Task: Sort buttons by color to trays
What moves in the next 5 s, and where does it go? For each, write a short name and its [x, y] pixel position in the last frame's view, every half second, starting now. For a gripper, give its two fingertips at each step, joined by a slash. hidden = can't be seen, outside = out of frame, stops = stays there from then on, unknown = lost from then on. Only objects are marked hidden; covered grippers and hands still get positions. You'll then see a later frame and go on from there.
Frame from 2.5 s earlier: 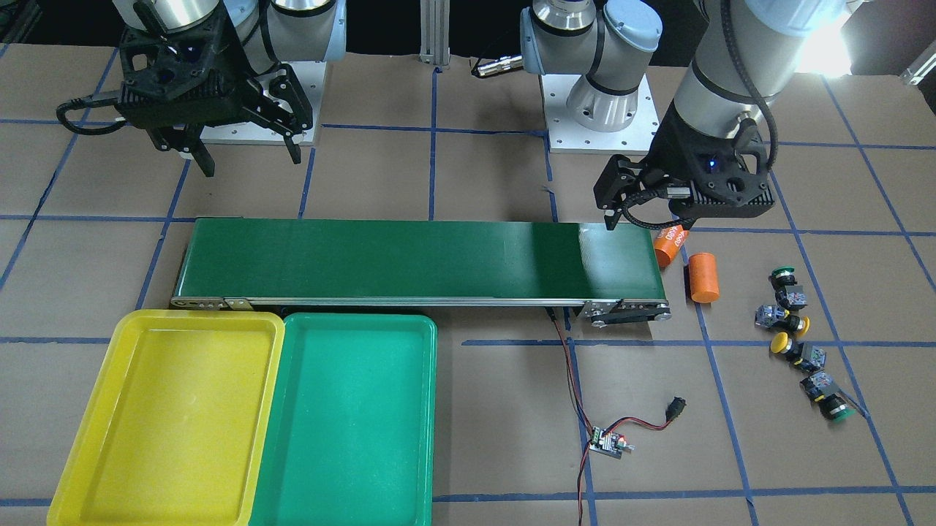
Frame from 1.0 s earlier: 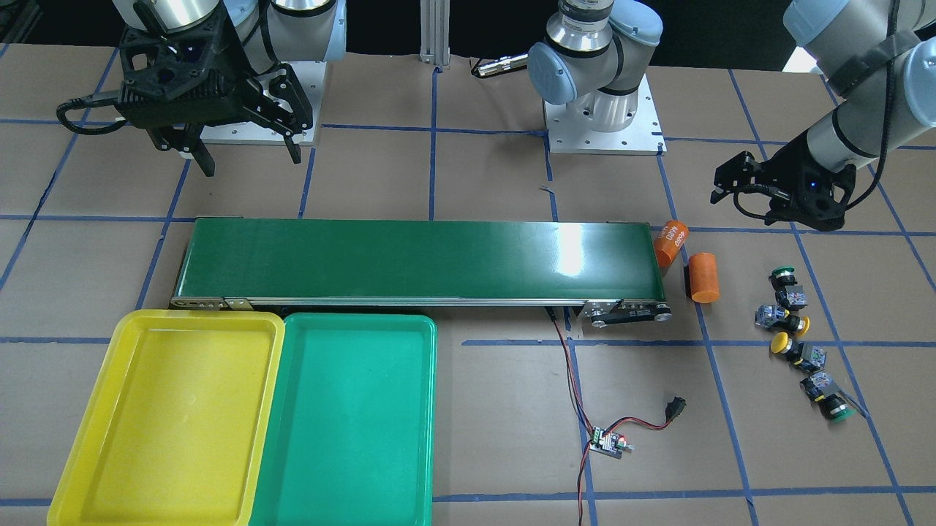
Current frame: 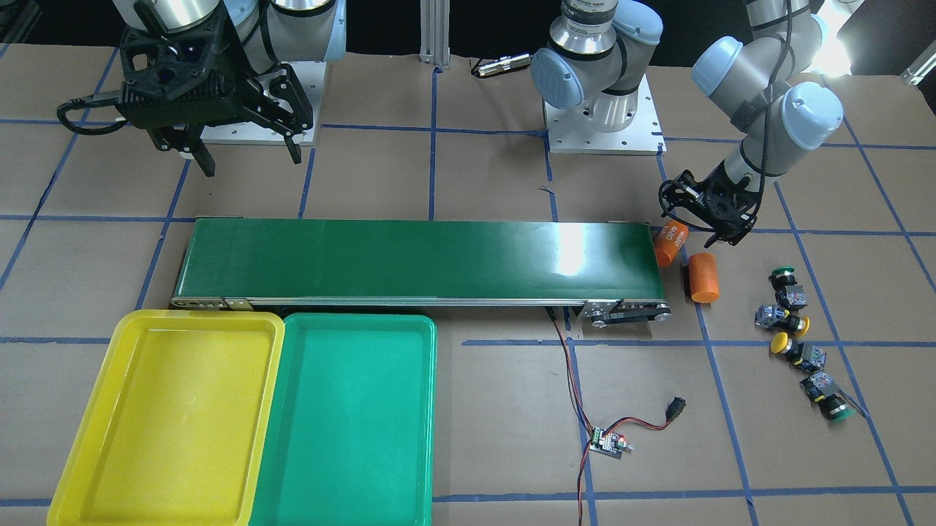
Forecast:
orange cylinder with white print: [670, 244] [670, 244] [672, 245] [681, 247] [680, 249] [650, 249] [619, 250] [610, 253] [601, 254] [591, 254] [582, 254]
robot's left gripper: [703, 244]/[664, 217] [694, 247]/[659, 215] [692, 252]/[658, 220] [689, 253]/[663, 231] [707, 251]/[686, 236] [686, 253]/[669, 232] [633, 255]/[623, 231] [664, 268]/[639, 224] [738, 270]/[695, 238] [742, 288]/[697, 269] [739, 296]/[695, 278]

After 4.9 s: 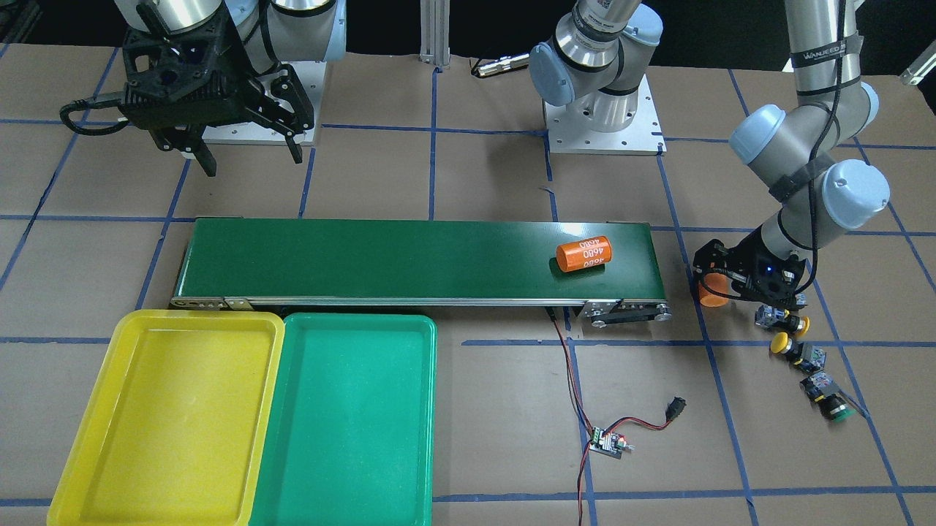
orange cylinder with white print: [584, 254] [575, 254] [566, 254] [556, 254] [546, 254] [536, 254] [526, 254] [517, 254] [507, 254] [498, 254] [488, 254]
plain orange cylinder: [714, 286] [702, 277] [691, 267] [670, 261] [644, 257] [618, 252] [605, 252] [596, 252] [586, 253] [577, 253] [567, 253]
green push button: [788, 288] [788, 288] [788, 288] [788, 288] [788, 288] [788, 288] [788, 288] [788, 288] [783, 286] [773, 282] [763, 278]
robot's left gripper: [739, 296]/[695, 278] [732, 293]/[707, 284] [730, 279]/[704, 266] [639, 259]/[622, 238] [620, 258]/[609, 234] [671, 264]/[637, 226] [759, 257]/[712, 234] [804, 276]/[755, 264] [810, 288]/[765, 280] [803, 290]/[783, 287] [781, 280]/[759, 274]

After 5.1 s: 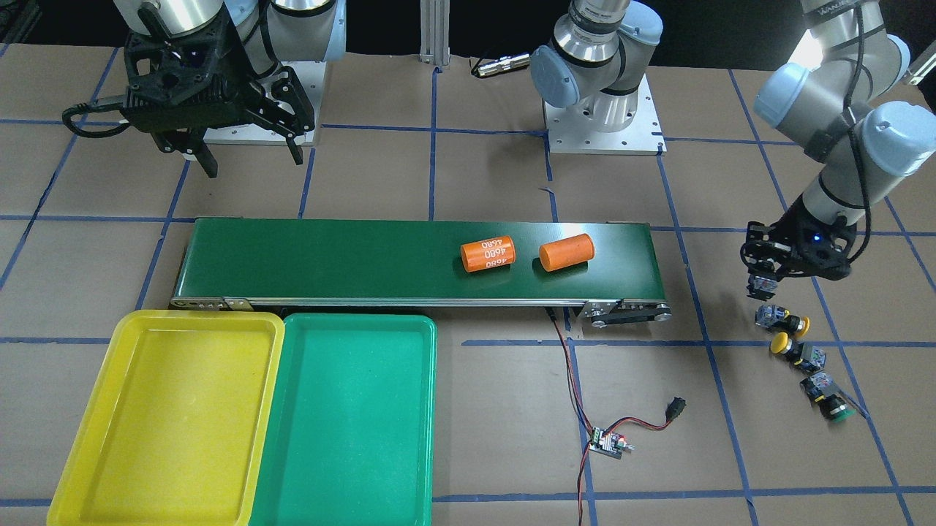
orange cylinder with white print: [487, 254] [478, 254] [468, 254] [459, 254] [449, 254] [439, 254] [429, 254] [420, 254] [411, 254] [402, 254] [392, 254]
plain orange cylinder: [566, 253] [557, 253] [547, 253] [537, 253] [527, 253] [518, 253] [510, 253] [501, 253] [492, 253] [482, 253] [472, 253]
green push button: [762, 278] [693, 266] [625, 254] [610, 254] [597, 254] [586, 254] [577, 254] [568, 254] [559, 254] [550, 254] [540, 254]
yellow push button: [781, 319] [781, 319] [781, 319] [781, 319] [781, 319] [781, 319] [781, 319] [781, 319] [781, 319] [769, 308] [750, 290]
robot's left gripper: [771, 278]/[748, 271] [683, 258]/[661, 248] [635, 251]/[613, 247] [633, 250]/[596, 246] [728, 268]/[675, 265] [809, 298]/[756, 285] [826, 314]/[777, 292] [812, 324]/[766, 298] [805, 327]/[760, 301] [798, 326]/[760, 308] [792, 310]/[753, 296]

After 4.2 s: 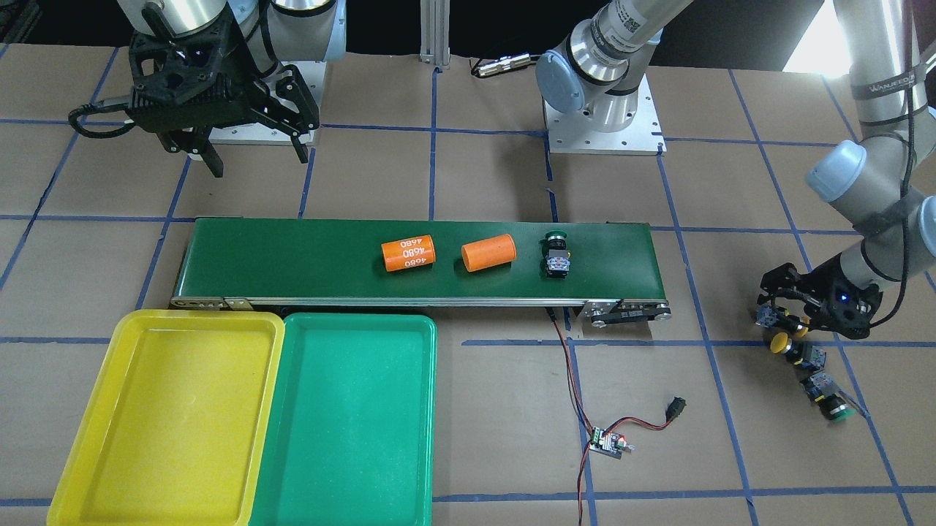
orange cylinder with white print: [408, 254] [398, 254] [388, 254] [378, 254] [368, 253] [359, 253] [348, 253] [337, 253] [328, 253] [320, 253] [311, 253]
plain orange cylinder: [488, 253] [478, 253] [468, 253] [459, 253] [450, 253] [441, 253] [430, 253] [419, 253] [412, 252] [403, 252] [395, 251]
green push button: [556, 254] [546, 254] [537, 254] [527, 254] [518, 254] [508, 254] [499, 254] [489, 254] [481, 254] [472, 253] [464, 253]
yellow push button: [781, 319] [762, 301] [743, 283] [704, 272] [655, 264] [607, 256] [589, 253] [580, 251] [572, 251] [564, 251] [556, 251]
robot's left gripper: [802, 327]/[759, 303] [799, 324]/[762, 308] [774, 292]/[734, 281] [683, 258]/[641, 252] [630, 245]/[589, 243] [630, 247]/[580, 245] [708, 274]/[654, 271] [805, 309]/[748, 294] [841, 327]/[786, 305] [832, 351]/[780, 328] [829, 364]/[779, 342]

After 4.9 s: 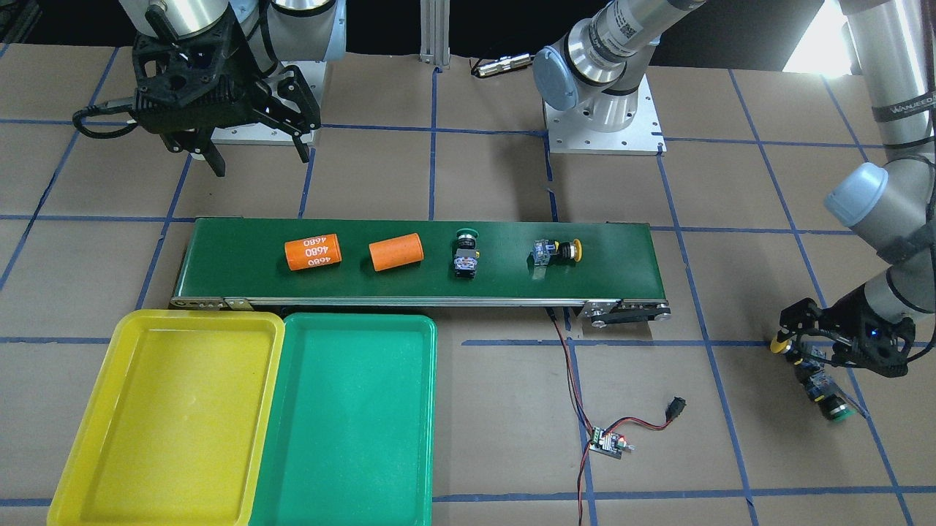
orange cylinder with white print: [313, 253] [304, 253] [295, 253] [286, 253] [277, 252] [267, 251] [257, 251] [247, 251] [237, 251] [228, 251] [218, 250]
plain orange cylinder: [396, 251] [387, 251] [378, 251] [369, 251] [360, 251] [350, 251] [341, 251] [331, 251] [321, 251] [312, 251] [302, 251]
green push button: [465, 253] [456, 253] [448, 253] [439, 253] [430, 253] [421, 253] [411, 253] [401, 253] [392, 253] [383, 253] [374, 253]
yellow push button: [557, 251] [549, 251] [540, 251] [531, 251] [522, 251] [513, 251] [504, 251] [495, 251] [486, 251] [477, 251] [468, 251]
yellow push button: [797, 351] [798, 350] [798, 349] [794, 343] [755, 302] [705, 284] [651, 279] [596, 273] [576, 270] [566, 269] [557, 269]
robot's left gripper: [828, 362]/[778, 340] [824, 366]/[775, 343] [821, 366]/[773, 344] [814, 358]/[775, 340] [784, 313]/[745, 301] [680, 270]/[639, 267] [619, 261]/[578, 262] [615, 267]/[566, 269] [675, 290]/[621, 293] [789, 353]/[734, 356] [850, 385]/[798, 390]

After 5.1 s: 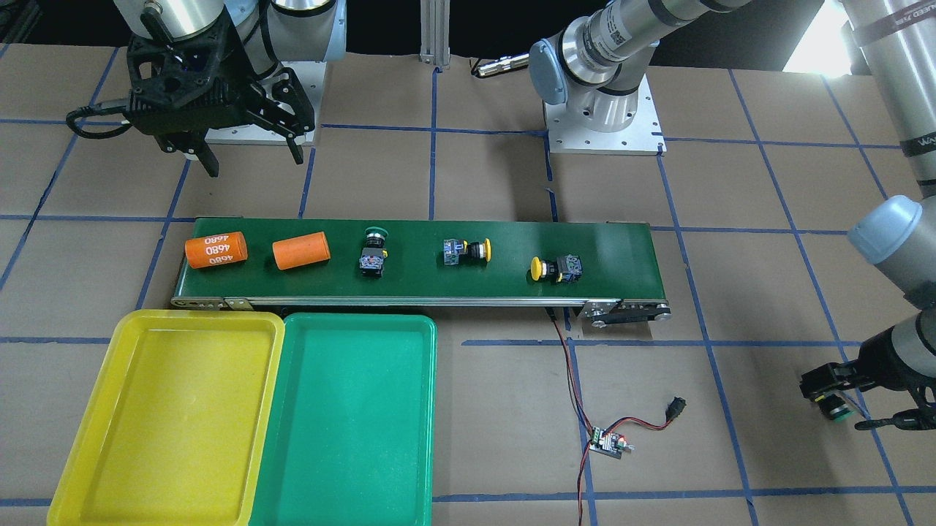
orange cylinder with white print: [216, 250] [205, 250] [193, 250] [182, 250] [169, 254] [150, 269] [130, 285] [117, 295] stops
plain orange cylinder: [301, 251] [293, 251] [284, 251] [273, 252] [263, 253] [253, 253] [244, 253] [235, 252] [226, 251] [216, 251] [206, 251]
green push button: [373, 253] [364, 253] [354, 253] [345, 253] [336, 253] [327, 253] [317, 253] [309, 253] [301, 253] [292, 264] [283, 276]
yellow push button: [467, 251] [458, 251] [449, 251] [440, 251] [431, 251] [422, 251] [413, 251] [403, 251] [394, 251] [385, 251] [377, 250]
yellow push button: [556, 269] [547, 269] [538, 269] [529, 269] [520, 269] [511, 269] [503, 269] [494, 269] [485, 269] [476, 269] [466, 269]
green push button: [826, 396] [828, 397] [829, 399] [805, 376] [769, 351] [699, 320] [629, 289] [580, 268] [571, 267] [562, 267] [552, 267]
robot's left gripper: [854, 387]/[802, 392] [857, 394]/[807, 398] [847, 393]/[801, 395] [828, 384]/[805, 385] [770, 336]/[747, 334] [657, 275]/[634, 273] [602, 262]/[579, 260] [602, 260]/[566, 255] [643, 252]/[584, 244] [676, 201]/[608, 192] [684, 192]/[615, 185]
robot's right gripper: [298, 160]/[221, 172] [294, 200]/[222, 208] [310, 237]/[248, 240] [317, 235]/[259, 234] [323, 231]/[267, 228] [325, 231]/[269, 228] [325, 233]/[270, 230] [331, 238]/[279, 236] [330, 237]/[286, 236] [312, 238]/[281, 238] [300, 250]/[276, 250]

